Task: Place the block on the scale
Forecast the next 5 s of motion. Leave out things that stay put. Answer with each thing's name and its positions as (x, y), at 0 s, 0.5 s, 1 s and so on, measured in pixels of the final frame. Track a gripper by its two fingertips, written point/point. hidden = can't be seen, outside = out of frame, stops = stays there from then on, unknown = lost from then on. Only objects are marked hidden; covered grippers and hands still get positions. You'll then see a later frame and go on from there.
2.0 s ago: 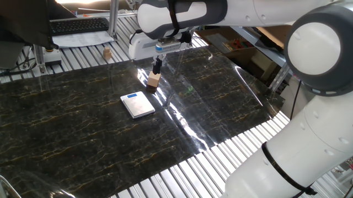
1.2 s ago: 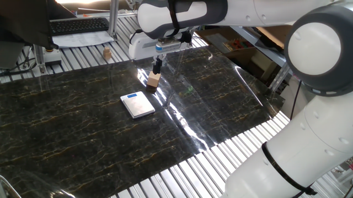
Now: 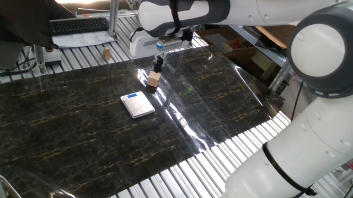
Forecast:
gripper: (158, 72)/(158, 72) (158, 72)/(158, 72) (158, 72)/(158, 72) (158, 72)/(158, 72) (157, 72)/(157, 72) (157, 72)/(157, 72) (157, 73)/(157, 73) (156, 74)/(156, 74) (151, 70)/(151, 70) (149, 73)/(149, 73) (148, 69)/(148, 69)

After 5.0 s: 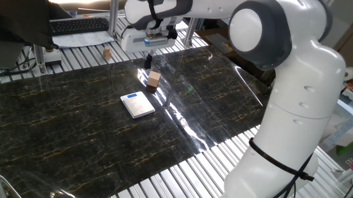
gripper: (148, 69)/(148, 69) (148, 74)/(148, 74) (148, 75)/(148, 75) (148, 76)/(148, 76) (149, 75)/(149, 75) (145, 70)/(145, 70) (144, 64)/(144, 64) (146, 62)/(146, 62) (145, 62)/(145, 62) (146, 63)/(146, 63) (149, 65)/(149, 65)

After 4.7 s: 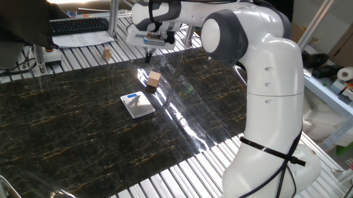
gripper: (148, 64)/(148, 64) (149, 65)/(149, 65) (150, 70)/(150, 70) (150, 70)/(150, 70) (151, 70)/(151, 70) (151, 70)/(151, 70) (151, 70)/(151, 70) (160, 71)/(143, 69) (162, 74)/(145, 70) (163, 77)/(146, 73) (163, 78)/(146, 74)

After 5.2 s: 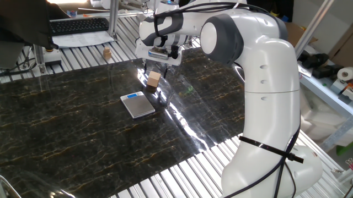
wooden block: (154, 79) (154, 79) (154, 79) (154, 79) (154, 79) (154, 79) (154, 79) (153, 78) (153, 74) (150, 69) (146, 69)
gripper: (163, 78)/(146, 74) (163, 79)/(146, 76) (163, 79)/(146, 76) (163, 80)/(146, 76) (163, 80)/(146, 77) (163, 80)/(146, 77) (163, 80)/(146, 77) (159, 79)/(149, 77) (158, 74)/(148, 72) (157, 69)/(147, 68) (151, 68)/(141, 68)

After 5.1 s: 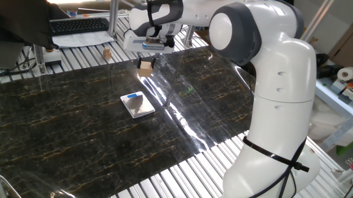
wooden block: (145, 69) (144, 71) (144, 72) (143, 74) (140, 80) (138, 86) (138, 89) (138, 91) (139, 93) stops
gripper: (150, 68)/(140, 68) (149, 69)/(139, 70) (148, 70)/(139, 72) (147, 72)/(138, 74) (145, 78)/(135, 80) (144, 83)/(134, 86) (143, 86)/(133, 89) (143, 88)/(133, 91) (144, 90)/(135, 93) stops

